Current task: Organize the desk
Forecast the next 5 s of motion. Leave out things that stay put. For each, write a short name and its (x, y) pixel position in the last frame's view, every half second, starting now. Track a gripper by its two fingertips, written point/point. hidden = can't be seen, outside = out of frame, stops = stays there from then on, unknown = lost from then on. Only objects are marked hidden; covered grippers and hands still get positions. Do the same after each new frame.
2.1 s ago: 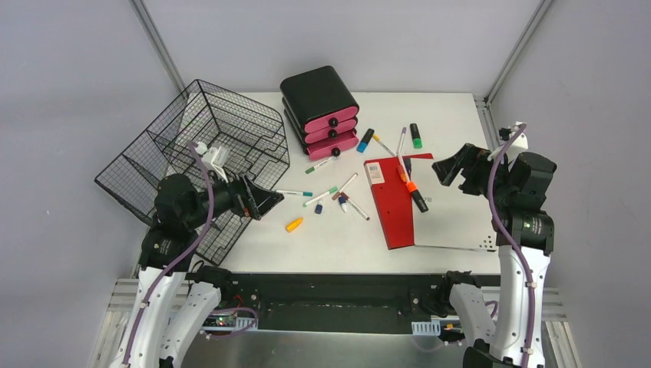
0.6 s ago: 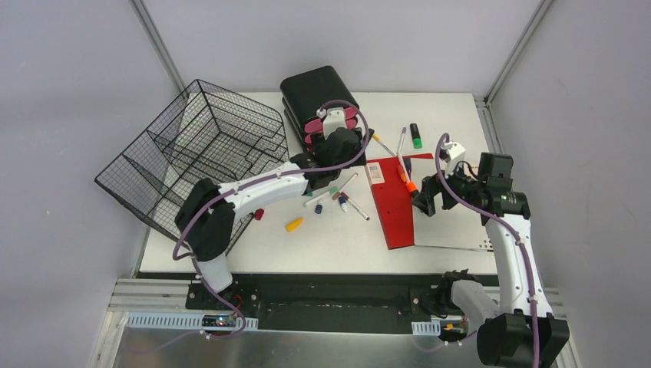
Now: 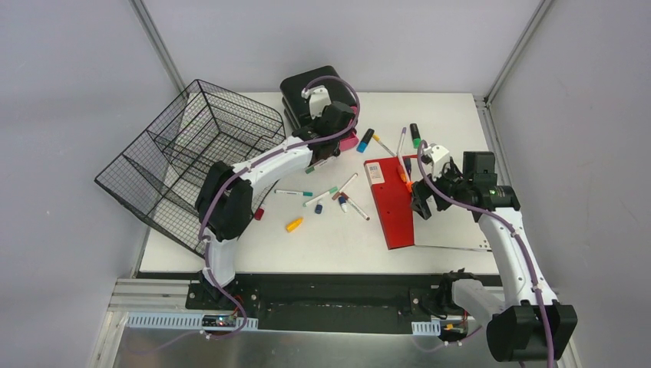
pink top drawer: (323, 105) (323, 105) (323, 105) (323, 105) (327, 113) (329, 118) (332, 122) stops
robot's left gripper: (318, 132)/(337, 127) (322, 121)/(336, 117) (326, 121)/(335, 118) (327, 121)/(335, 119) (333, 134)/(342, 132) (337, 141)/(346, 140) (335, 148)/(359, 149) (327, 165)/(354, 177) (319, 175)/(344, 189) (303, 196)/(324, 194) (308, 204)/(319, 203)
robot's right gripper: (411, 205)/(433, 188) (410, 207)/(431, 188) (410, 207)/(431, 188) (409, 210)/(429, 190) (409, 210)/(428, 191) (409, 211)/(428, 191) (408, 211)/(428, 192) (408, 212)/(427, 192) (397, 215)/(416, 201) (404, 208)/(425, 194) (405, 207)/(427, 193)

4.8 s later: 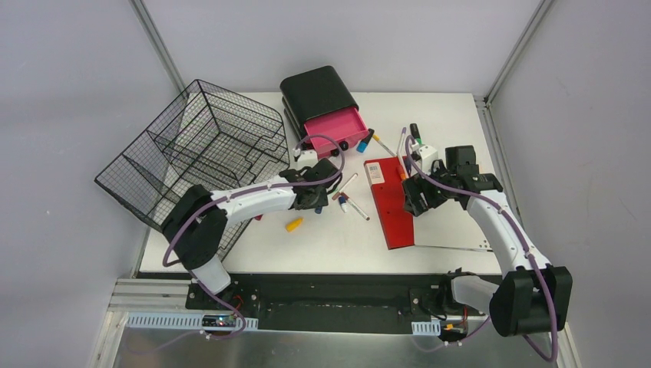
robot's left gripper: (306, 202)/(318, 200) (309, 206)/(319, 206) (311, 208)/(321, 208) (310, 201)/(327, 209) (318, 196)/(330, 206) (316, 199)/(324, 207) (318, 204)/(322, 208) (322, 211)/(324, 212) (324, 201)/(327, 202) (315, 146)/(318, 147) (331, 125)/(334, 126)

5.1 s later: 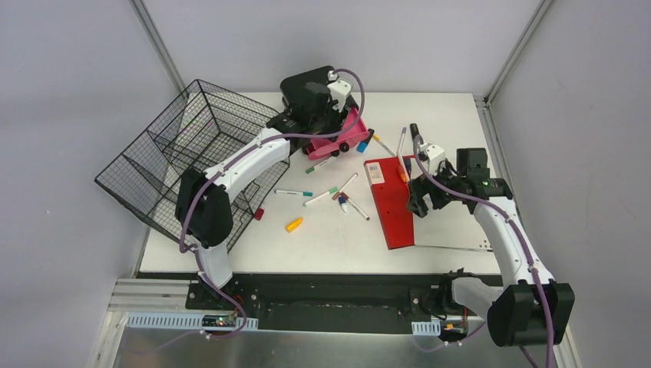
robot's left gripper: (328, 121)/(340, 129) (319, 115)/(342, 128) (293, 146)/(319, 163) (301, 151)/(324, 167) stops
robot's right gripper: (408, 206)/(429, 191) (409, 205)/(430, 191) (405, 207)/(422, 193) (409, 204)/(426, 193) (407, 201)/(423, 191) (411, 180)/(425, 168) (410, 170)/(427, 159) (413, 163)/(432, 157) (407, 165)/(414, 164) stops

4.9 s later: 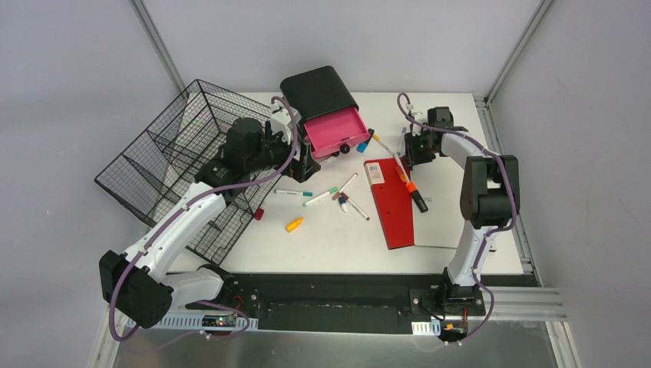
dark blue USB stick: (408, 166) (408, 165) (402, 159) (376, 143) (353, 120) (349, 123) (354, 135) stops
robot's left gripper: (297, 151)/(320, 165) (298, 151)/(321, 165) (298, 151)/(321, 165) (298, 151)/(321, 165) (298, 151)/(321, 165) (297, 151)/(321, 165) (302, 155)/(324, 169) (312, 165)/(332, 177) (316, 172)/(336, 184) (327, 184)/(351, 194) (337, 186)/(365, 195)
robot's right gripper: (406, 164)/(411, 163) (406, 164)/(409, 163) (404, 163)/(406, 162) (377, 143)/(379, 141) (350, 124)/(352, 122) (341, 125)/(355, 111) (372, 147)/(386, 130) (401, 183)/(415, 172) stops

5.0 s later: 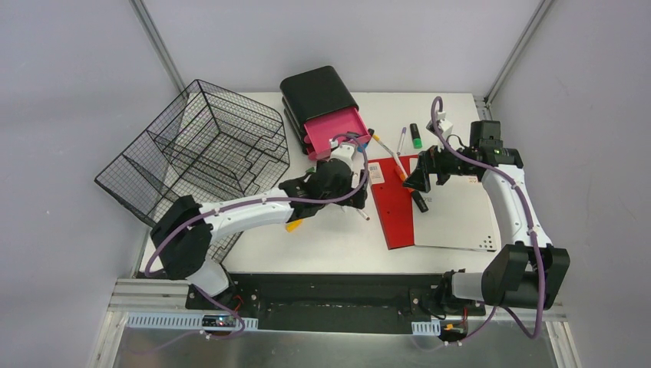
robot's left gripper: (338, 186)/(366, 195) (339, 181)/(367, 186) (336, 195)/(350, 196) (336, 200)/(345, 202) (338, 200)/(344, 201) (339, 201)/(343, 202) (347, 198)/(351, 201) (350, 187)/(354, 190) (343, 162)/(347, 165) (337, 125)/(342, 128) (338, 117)/(341, 120)

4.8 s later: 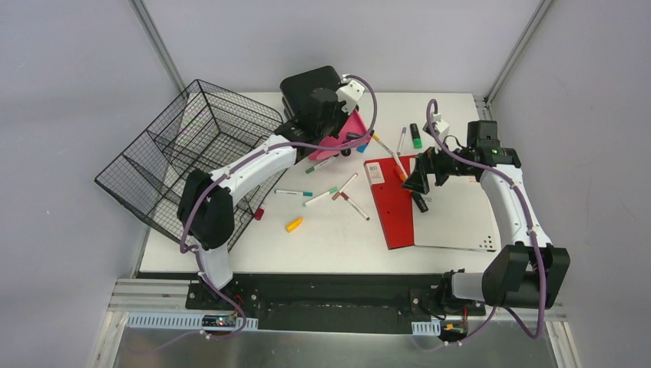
robot's left gripper: (338, 115)/(342, 119) (333, 115)/(343, 123) (333, 117)/(353, 129) (319, 136)/(340, 145) (323, 148)/(342, 160) stops
robot's right gripper: (402, 185)/(417, 171) (402, 185)/(417, 171) (402, 185)/(417, 171) (400, 184)/(414, 170) (393, 177)/(410, 168) (394, 161)/(403, 158) (395, 168)/(402, 167) (396, 173)/(402, 171) (396, 176)/(401, 174) (395, 177)/(399, 176) (389, 176)/(391, 174)

